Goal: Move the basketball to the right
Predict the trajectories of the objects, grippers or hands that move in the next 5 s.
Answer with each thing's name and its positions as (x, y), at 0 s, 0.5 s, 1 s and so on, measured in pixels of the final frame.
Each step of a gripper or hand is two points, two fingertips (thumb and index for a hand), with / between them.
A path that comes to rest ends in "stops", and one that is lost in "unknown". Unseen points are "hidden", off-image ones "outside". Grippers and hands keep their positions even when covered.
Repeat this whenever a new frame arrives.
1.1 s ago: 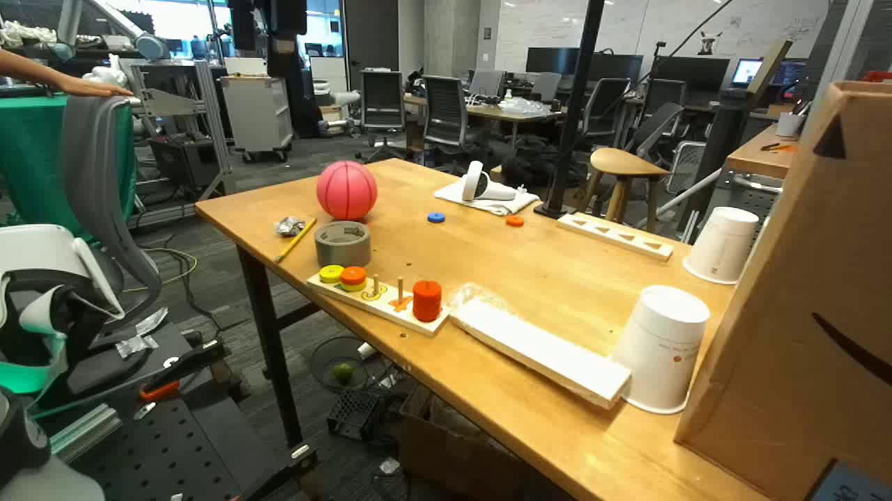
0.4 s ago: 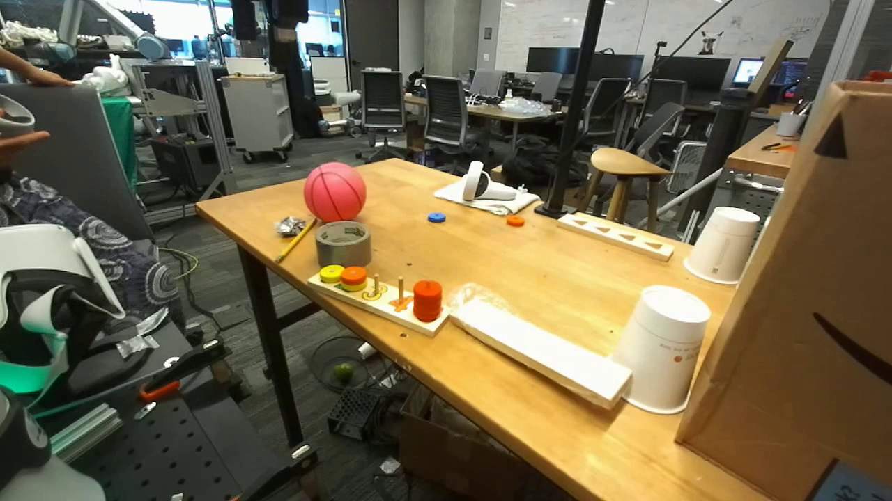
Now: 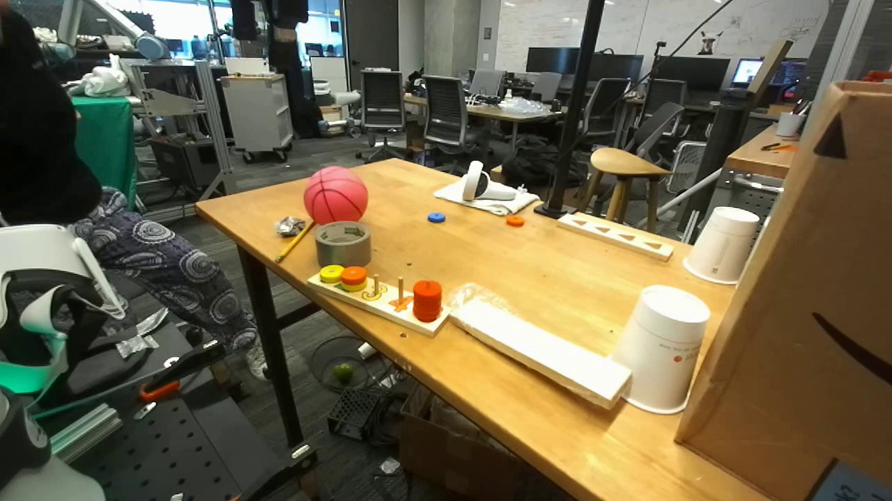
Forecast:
pink basketball: (336, 198) (335, 196) (337, 193) (337, 195) (336, 196) (336, 195) (336, 195) (377, 201) (438, 212) (528, 230) (618, 248)
human hand: outside outside (8, 103)/(15, 113) (71, 125)/(83, 131) (134, 146)/(151, 149) (148, 172)/(170, 177) (131, 192)/(155, 198) (32, 52)/(46, 49) (8, 134)/(25, 139) (26, 181)/(52, 183) (50, 218)/(74, 223)
gripper: (283, 65)/(248, 41) (283, 65)/(248, 41) (271, 79)/(235, 56) (208, 90)/(160, 80) (213, 116)/(162, 108) (245, 141)/(199, 131) (274, 173)/(233, 158) (363, 171)/(322, 159) (429, 90)/(377, 97) (403, 146)/(347, 149) (416, 181)/(361, 184)

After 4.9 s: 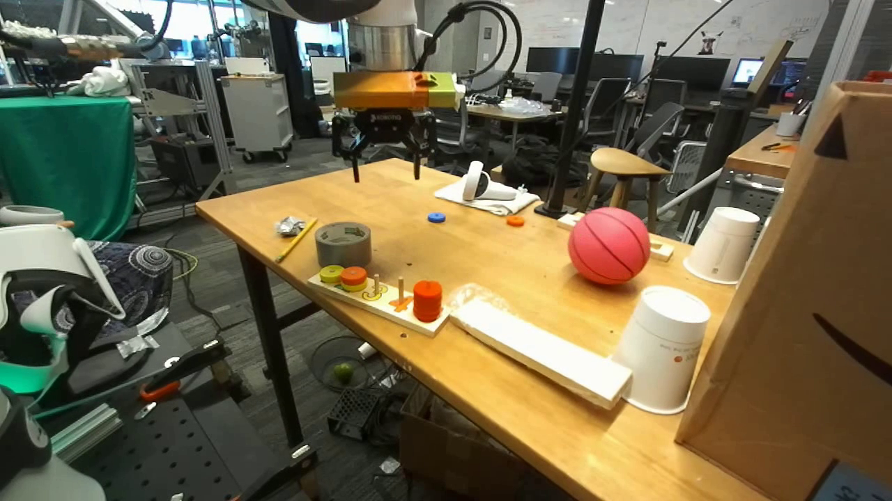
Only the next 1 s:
pink basketball: (609, 246) (677, 262) (682, 257)
gripper: (414, 175)/(359, 178) (437, 221)/(383, 220) (457, 239)/(404, 235)

